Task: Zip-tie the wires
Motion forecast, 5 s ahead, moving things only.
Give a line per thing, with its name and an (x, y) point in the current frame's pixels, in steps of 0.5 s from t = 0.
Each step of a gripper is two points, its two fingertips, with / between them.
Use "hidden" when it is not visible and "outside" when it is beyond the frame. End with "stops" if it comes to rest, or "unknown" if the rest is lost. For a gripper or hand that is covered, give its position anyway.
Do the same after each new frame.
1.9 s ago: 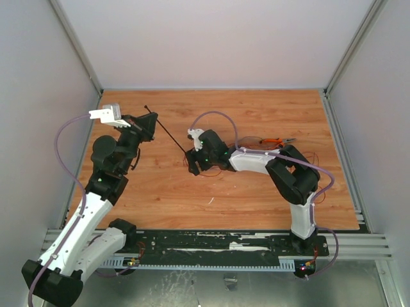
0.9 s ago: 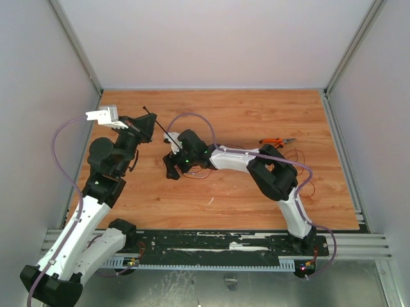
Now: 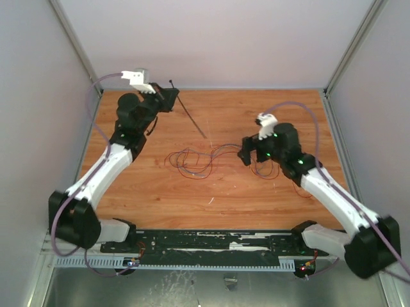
black zip tie: (188, 111) (204, 98) (212, 107) (218, 121) (221, 136) (222, 142) (222, 146) stops
left gripper: (179, 90)/(177, 93) (204, 79)/(202, 81) (212, 88)/(211, 91) (218, 103)/(217, 105) (222, 117)/(221, 120) (224, 124)/(223, 126) (223, 127)/(223, 129) (225, 128)/(224, 130) stops
right gripper: (244, 165)/(258, 162) (264, 164)/(280, 165) (265, 164)/(281, 164) (265, 165)/(281, 165) (258, 171)/(273, 171) (248, 174)/(251, 166) (238, 174)/(231, 156) (229, 179)/(229, 154) (223, 179)/(228, 150) (219, 178)/(227, 145) (217, 176)/(225, 143)

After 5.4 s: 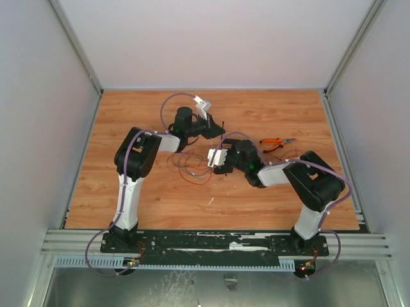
right gripper: (215, 173)/(224, 141) (215, 172)/(225, 138) (216, 171)/(227, 137) (221, 175)/(229, 141) (223, 176)/(230, 142) (223, 175)/(228, 140) (222, 171)/(227, 138) (219, 160)/(226, 138) (217, 152)/(225, 139) (215, 156)/(222, 141) (213, 159)/(220, 143)

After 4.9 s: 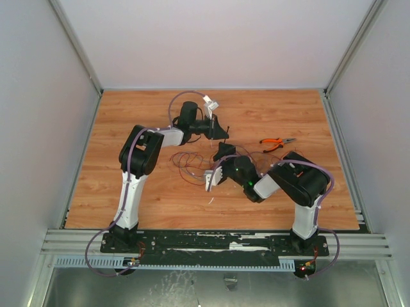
bundle of thin coloured wires: (237, 164) (237, 164) (237, 164) (237, 164) (237, 164) (237, 163) (237, 158) stops
right gripper: (213, 159)/(220, 143) (216, 169)/(217, 155) (219, 180)/(213, 168) (221, 189)/(210, 179) (219, 190)/(211, 182) (214, 186)/(207, 179) (204, 173)/(198, 165) (203, 169)/(197, 161) (213, 181)/(206, 171) (232, 177)/(222, 167) (228, 176)/(236, 150)

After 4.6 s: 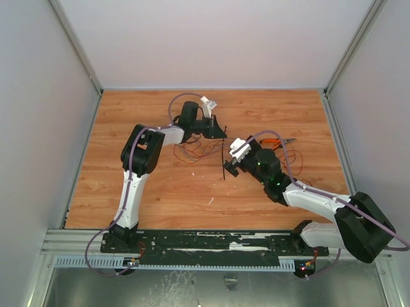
black zip tie: (223, 153) (222, 153) (222, 153) (222, 154) (221, 154) (221, 154) (221, 155) (221, 155) (221, 153) (223, 147) (224, 143)
right gripper: (235, 177)/(225, 166) (226, 176)/(239, 147) (223, 176)/(233, 142) (222, 170)/(229, 136) (217, 154)/(225, 135) (213, 156)/(220, 139) (209, 163)/(215, 144) (209, 167)/(214, 153) (214, 166)/(218, 158) (220, 158)/(222, 156) (225, 148)/(227, 146)

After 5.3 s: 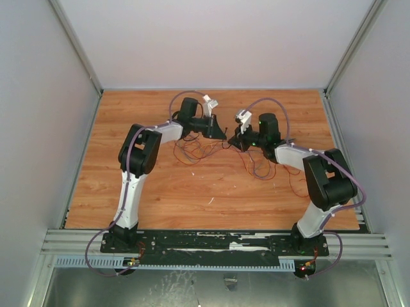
right gripper: (228, 142)/(229, 140) (228, 140)/(229, 138) (231, 137)/(231, 135) (232, 135)/(232, 133) stops

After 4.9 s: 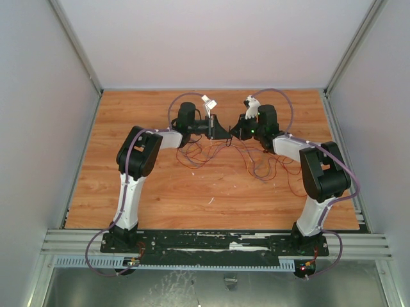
right gripper: (229, 133)/(229, 131) (229, 133)/(229, 131) (229, 132)/(229, 130) (229, 131)/(229, 129) (231, 135)/(231, 132) (239, 134)/(239, 131) (239, 129)/(239, 127) (236, 125)/(237, 123) (234, 123)/(235, 121) (233, 122)/(233, 120) (232, 122)/(232, 120)

